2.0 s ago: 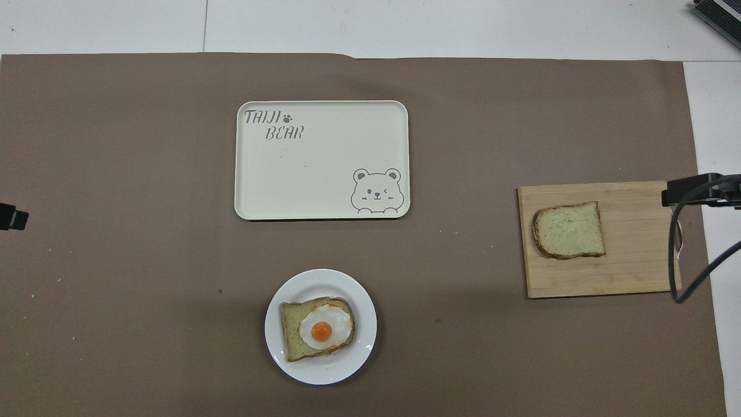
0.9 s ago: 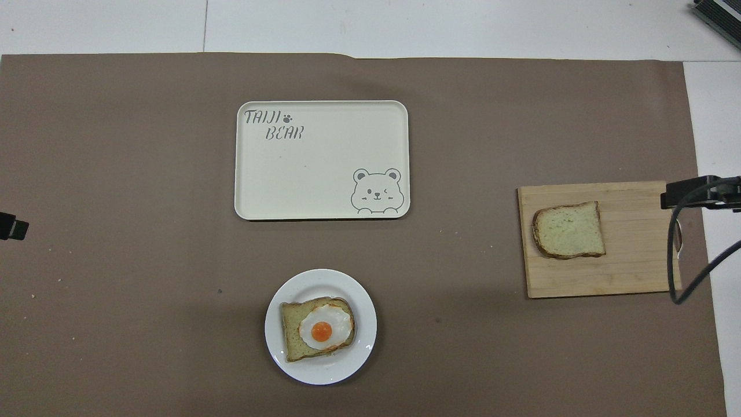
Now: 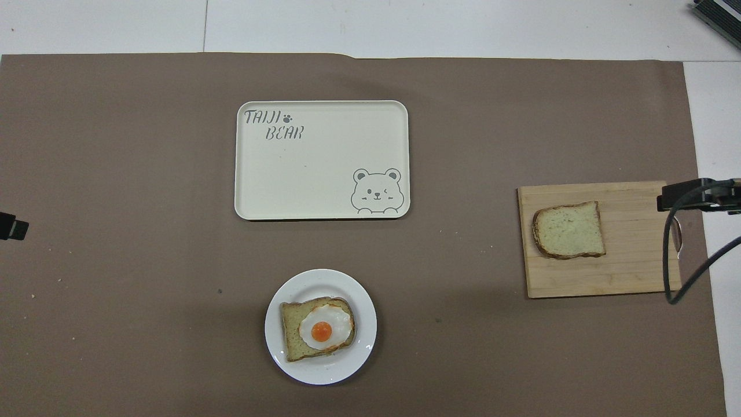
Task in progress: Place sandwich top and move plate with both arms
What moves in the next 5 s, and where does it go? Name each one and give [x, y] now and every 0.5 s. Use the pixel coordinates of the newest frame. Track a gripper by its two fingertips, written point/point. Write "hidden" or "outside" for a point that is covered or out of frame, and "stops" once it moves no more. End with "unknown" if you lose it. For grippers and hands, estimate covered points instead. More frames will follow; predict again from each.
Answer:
plain bread slice: [568, 231] [568, 231] [568, 231] [568, 231] [568, 231] [568, 231] [569, 231] [571, 231] [571, 230] [574, 224] [580, 216]
robot's right gripper: [729, 206]/[662, 204] [711, 199]/[648, 197] [677, 192]/[625, 192] [649, 187]/[604, 187] [634, 205]/[592, 207] [621, 221]/[583, 221] [617, 226]/[584, 227] [597, 227]/[587, 227] [595, 227]/[591, 227] [601, 214]/[599, 214] [613, 206]/[611, 207]

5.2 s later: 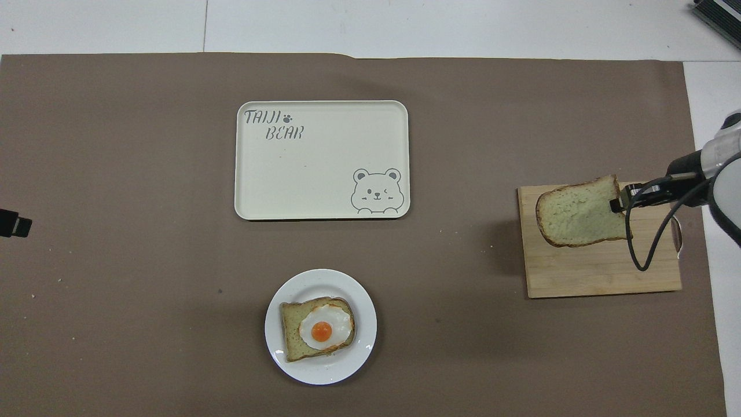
plain bread slice: [582, 213] [531, 225] [436, 244] [346, 271] [326, 290] [311, 306] stops
robot's left gripper: [17, 226]/outside [17, 226]/outside [17, 226]/outside [17, 226]/outside [17, 226]/outside [17, 226]/outside [18, 226]/outside [21, 226]/outside [30, 218]/outside [86, 228]/[30, 217] [163, 266]/[122, 262]
robot's right gripper: [615, 206]/[612, 206] [561, 218]/[559, 218] [466, 236]/[463, 237] [375, 267]/[373, 267] [351, 288]/[348, 288] [340, 303]/[337, 303] [348, 308]/[339, 308] [375, 284]/[332, 286] [449, 250]/[400, 249] [533, 209]/[481, 201] [599, 190]/[538, 179]

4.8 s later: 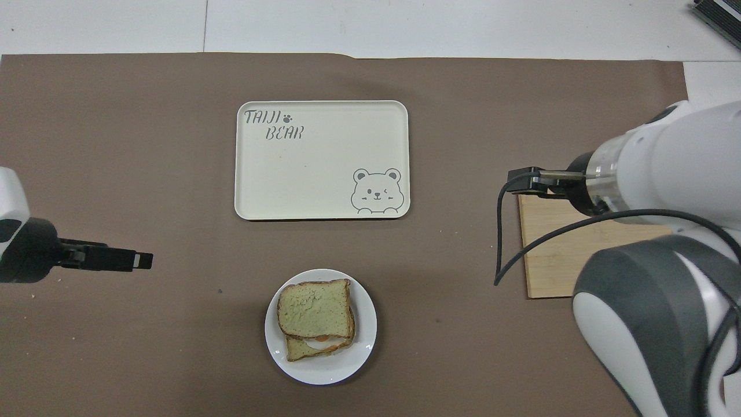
plain bread slice: [315, 309] [315, 309] [315, 309] [315, 309] [315, 309] [315, 309] [315, 309] [317, 309] [323, 306] [325, 306] [318, 284]
round white plate: [321, 327] [321, 327] [321, 327] [321, 327] [321, 327] [321, 327] [321, 327] [321, 327] [330, 325] [332, 324] [321, 303]
bread slice with fried egg: [317, 328] [317, 328] [317, 328] [317, 328] [317, 328] [317, 328] [317, 328] [317, 328] [327, 327] [329, 327] [318, 304]
robot's left gripper: [143, 258]/[99, 252] [205, 284]/[172, 280] [238, 309]/[212, 306] [263, 316]/[243, 315] [265, 317]/[248, 317] [271, 317]/[254, 318] [272, 319]/[259, 320] [275, 322]/[263, 323] [280, 325]/[275, 326] [279, 325]/[278, 325] [269, 300]/[268, 301]
robot's right gripper: [575, 195]/[516, 187] [665, 183]/[601, 165] outside/[692, 168] [739, 207]/[674, 195] [703, 211]/[638, 203] [727, 209]/[660, 200] [732, 210]/[664, 203] [729, 210]/[661, 204] outside/[675, 203] stops

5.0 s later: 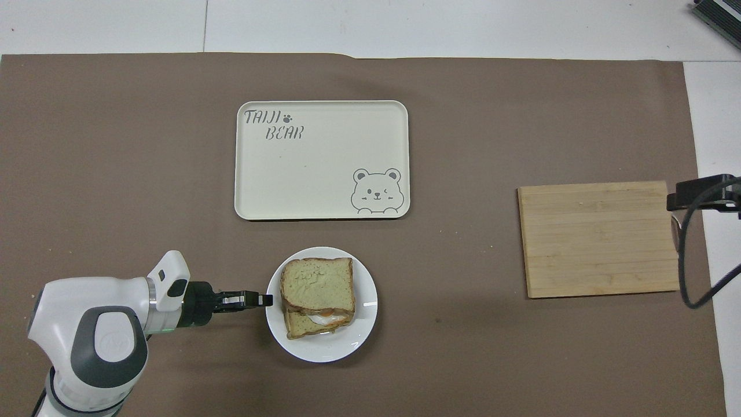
plain bread slice: [318, 285] [293, 228] [294, 150] [305, 131] stops
round white plate: [322, 305] [298, 249] [299, 171] [311, 149] [319, 147] stops
bread slice with fried egg: [318, 306] [294, 250] [298, 173] [310, 152] [318, 150] stops
robot's left gripper: [269, 301]/[268, 302] [240, 247]/[239, 247] [245, 172]/[244, 173] [260, 150]/[259, 151] [270, 154]/[268, 154] [258, 149]/[235, 155] [194, 129]/[158, 130] [72, 124]/[18, 110] outside outside outside

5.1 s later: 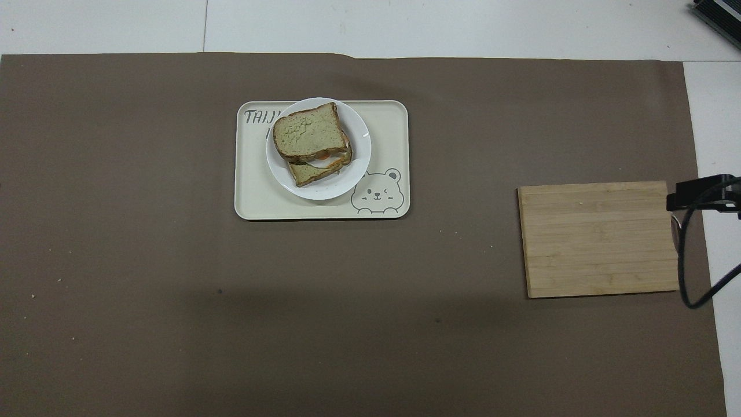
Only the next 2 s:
robot's left gripper: outside outside [0, 227]/outside outside outside

